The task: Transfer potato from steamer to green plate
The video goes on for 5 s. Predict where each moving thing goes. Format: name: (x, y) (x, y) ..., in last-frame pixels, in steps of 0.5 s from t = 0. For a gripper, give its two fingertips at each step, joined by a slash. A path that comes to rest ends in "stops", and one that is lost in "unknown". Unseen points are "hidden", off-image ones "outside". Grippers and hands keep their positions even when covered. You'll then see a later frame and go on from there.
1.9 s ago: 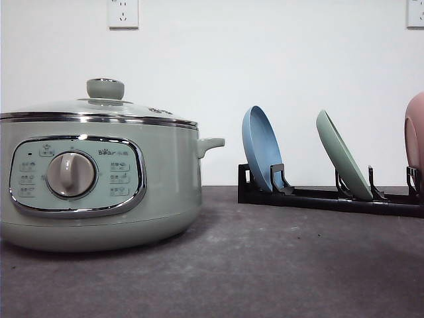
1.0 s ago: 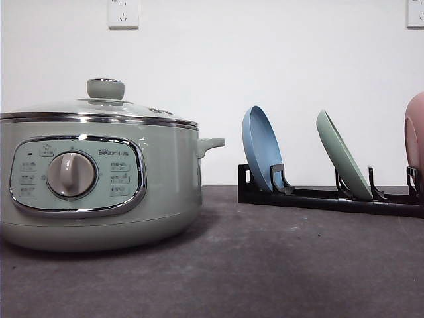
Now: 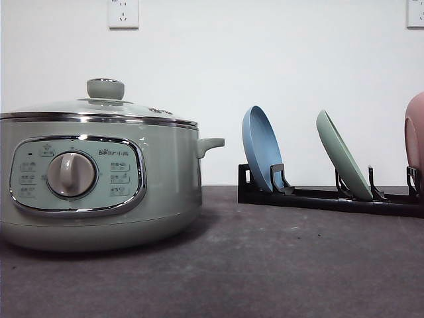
green plate: (344, 156) (344, 156) (344, 156) (344, 156) (344, 156) (344, 156) (343, 156) (342, 128) (347, 68) (343, 80) (340, 121)
right gripper: outside outside (352, 0)/(386, 14) (328, 42)/(363, 57) (308, 97)/(343, 110) (310, 120)/(334, 125) (317, 126)/(326, 124) (317, 97)/(326, 95) (318, 32)/(327, 29) (305, 49)/(313, 44) (297, 104)/(304, 98)

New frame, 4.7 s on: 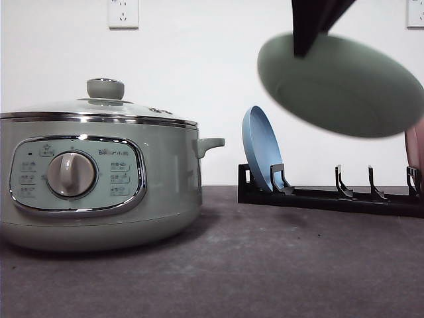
green plate: (342, 85) (338, 152) (335, 219) (333, 255) stops
left gripper: outside outside outside outside outside outside outside outside (67, 34)/(114, 10) (82, 81)/(129, 68) (86, 98)/(134, 89)
right gripper: (299, 56)/(307, 50) (294, 147)/(302, 139) (288, 237)/(296, 227) (269, 245)/(283, 231) (234, 111)/(259, 108) (218, 0)/(247, 19) outside outside outside outside outside

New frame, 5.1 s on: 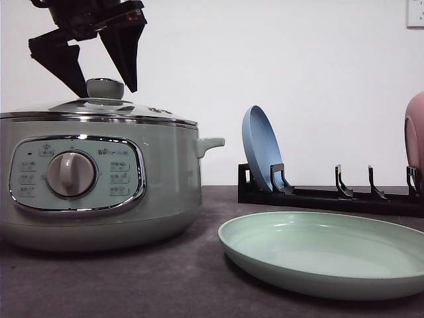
glass steamer lid: (99, 107) (99, 107) (96, 101) (89, 90) (33, 30) (21, 28) (10, 25) stops
left gripper: (87, 99)/(134, 91) (91, 98)/(125, 94) (88, 90)/(120, 86) (84, 80)/(117, 76) outside outside outside outside outside outside outside
right gripper: outside outside outside outside outside outside outside (129, 45)/(173, 52) (85, 119)/(131, 132) (86, 159)/(131, 169) (92, 171)/(130, 177)

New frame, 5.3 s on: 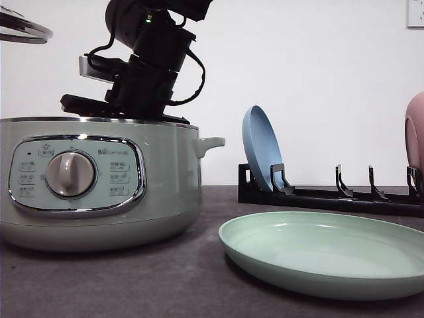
glass steamer lid: (10, 25) (10, 25) (10, 25) (14, 21) (18, 18) (26, 15) (43, 16) (75, 52) (93, 87) (96, 99) (97, 102)
orange-brown potato: hidden (127, 85) (202, 8) (289, 43) (317, 154) (330, 231) (326, 232) stops
left gripper: outside outside outside outside outside outside outside (52, 30)/(90, 27) (83, 70)/(117, 66) (87, 83)/(121, 80) (89, 88)/(121, 85)
right gripper: (97, 176)/(130, 180) (106, 87)/(144, 85) (182, 4)/(224, 6) (267, 43)/(317, 41) (290, 153)/(347, 151) (301, 229)/(359, 230) (289, 216)/(357, 226) (286, 121)/(350, 137) (295, 93)/(358, 113) (298, 97)/(363, 115) (298, 98)/(363, 115)

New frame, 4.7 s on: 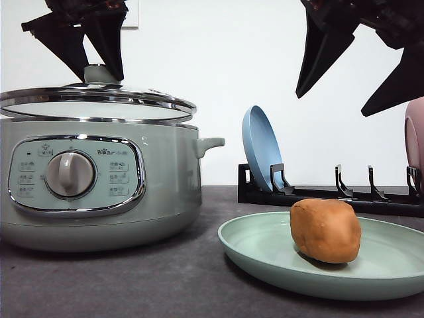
glass steamer lid: (96, 99) (98, 104) (99, 107) stops
left gripper: (87, 83)/(121, 80) (90, 93)/(122, 89) (90, 99)/(125, 95) (87, 90)/(127, 83) (72, 43)/(115, 39) (50, 0)/(96, 5) outside outside outside outside outside
right gripper: (298, 97)/(363, 115) (299, 98)/(363, 115) (299, 98)/(363, 115) (299, 99)/(364, 115) (294, 99)/(358, 119) (288, 102)/(350, 130) (297, 112)/(352, 139) (310, 119)/(347, 138) (324, 126)/(342, 136) (332, 131)/(339, 135) (332, 131)/(339, 135)

